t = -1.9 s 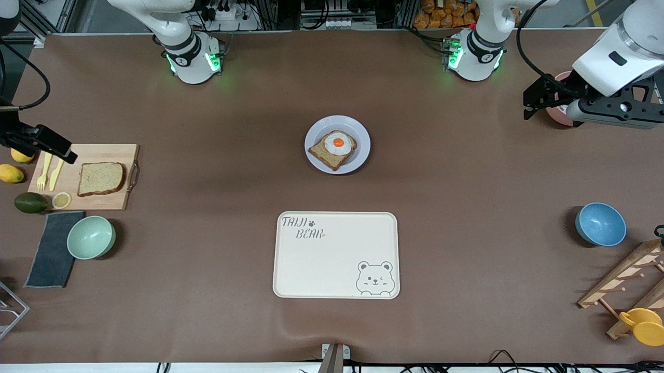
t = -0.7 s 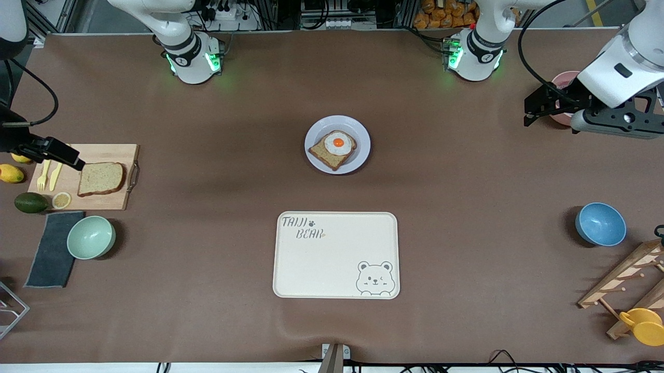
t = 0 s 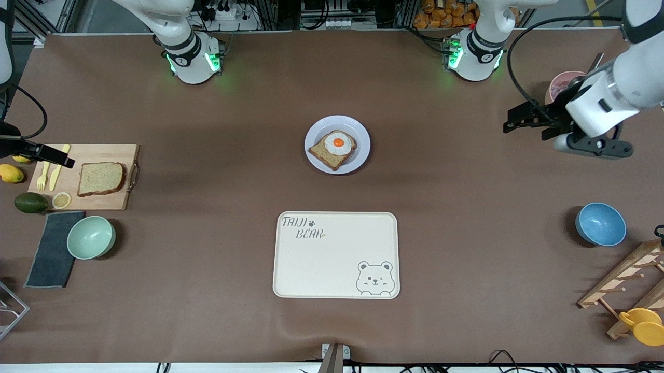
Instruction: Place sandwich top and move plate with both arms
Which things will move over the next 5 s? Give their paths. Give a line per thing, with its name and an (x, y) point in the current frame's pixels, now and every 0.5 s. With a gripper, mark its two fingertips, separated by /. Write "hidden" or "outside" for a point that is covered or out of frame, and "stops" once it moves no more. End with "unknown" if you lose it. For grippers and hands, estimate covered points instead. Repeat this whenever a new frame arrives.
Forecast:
plain bread slice: (102, 178) (102, 178) (102, 178) (102, 178) (102, 178) (102, 178) (102, 178) (102, 178) (102, 178) (107, 183) (161, 180)
robot's left gripper: (506, 129)/(542, 136) (470, 141)/(499, 146) (417, 152)/(442, 158) (383, 159)/(404, 165) (377, 152)/(394, 161) (370, 148)/(385, 157) (364, 146)/(375, 156) (363, 144)/(374, 155) (366, 148)/(377, 158) stops
robot's right gripper: (40, 158)/(72, 164) (44, 162)/(74, 165) (45, 175)/(73, 174) (54, 181)/(77, 179) (68, 184)/(87, 182) (71, 186)/(86, 183) (79, 186)/(88, 184) (83, 185)/(84, 185) (83, 185)/(84, 185) (87, 189)/(89, 189) (105, 194)/(107, 194)

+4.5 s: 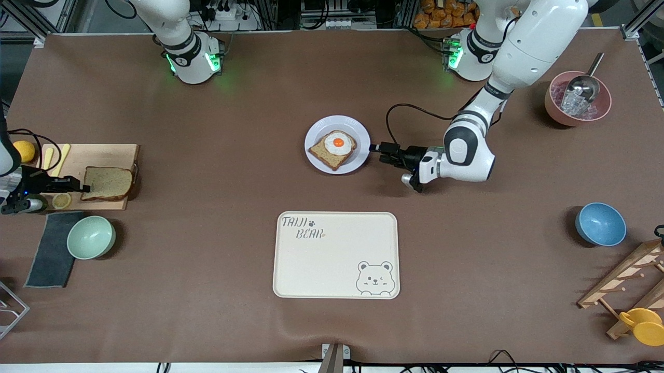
plain bread slice: (107, 183) (161, 180) (216, 177) (270, 172) (305, 160) (331, 148) (335, 143) stops
robot's right gripper: (87, 189)/(89, 189) (105, 194)/(107, 194) (179, 191)/(180, 191) (250, 179)/(252, 178) (289, 166)/(291, 166) (314, 151)/(315, 151) (317, 147)/(320, 147) (308, 152)/(324, 150) (290, 163)/(307, 162) (252, 181)/(270, 180) (213, 192)/(232, 193)

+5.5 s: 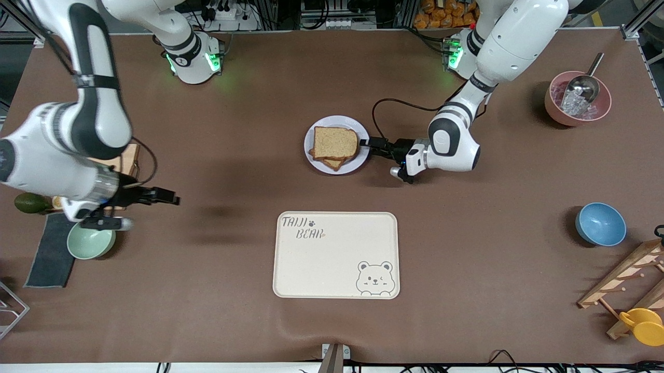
plain bread slice: (335, 143) (335, 143) (335, 143) (332, 144) (331, 146) (333, 148) (335, 159) (334, 174) (333, 202) (339, 232) (338, 245)
round white plate: (337, 145) (337, 145) (337, 145) (336, 144) (336, 145) (338, 148) (339, 158) (338, 172) (335, 199) (341, 227) (340, 240)
bread slice with fried egg: (333, 149) (333, 149) (333, 149) (332, 150) (331, 151) (334, 154) (335, 165) (335, 180) (333, 207) (339, 236) (338, 248)
robot's left gripper: (360, 143)/(371, 151) (359, 144)/(371, 151) (355, 143)/(366, 149) (359, 146)/(361, 148) (358, 146)/(359, 147) (361, 149)/(361, 150) (366, 157)/(367, 157) (364, 169)/(364, 170) (363, 192)/(363, 192) (368, 216)/(368, 216) (365, 228)/(365, 229)
robot's right gripper: (151, 201)/(177, 201) (72, 201)/(102, 201) (4, 157)/(44, 156) outside/(26, 130) outside/(33, 139) outside/(38, 141) stops

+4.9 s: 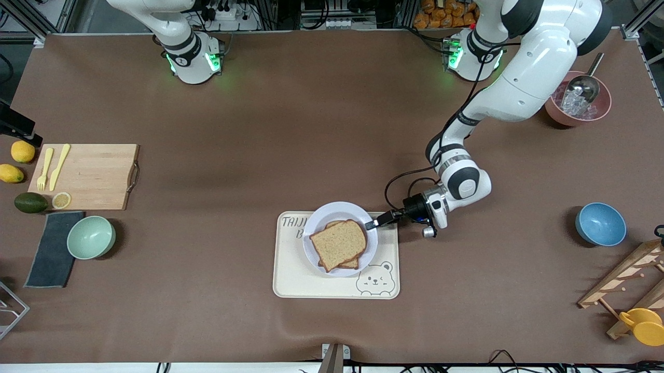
robot's left gripper: (366, 228)/(366, 228) (363, 231)/(364, 231) (368, 232)/(371, 234) (378, 240)/(384, 242) (385, 242)/(394, 243) (400, 239)/(414, 240) (446, 222)/(466, 224) (493, 200)/(522, 203) (517, 177)/(552, 181) (525, 144)/(563, 150) (546, 124)/(591, 130)

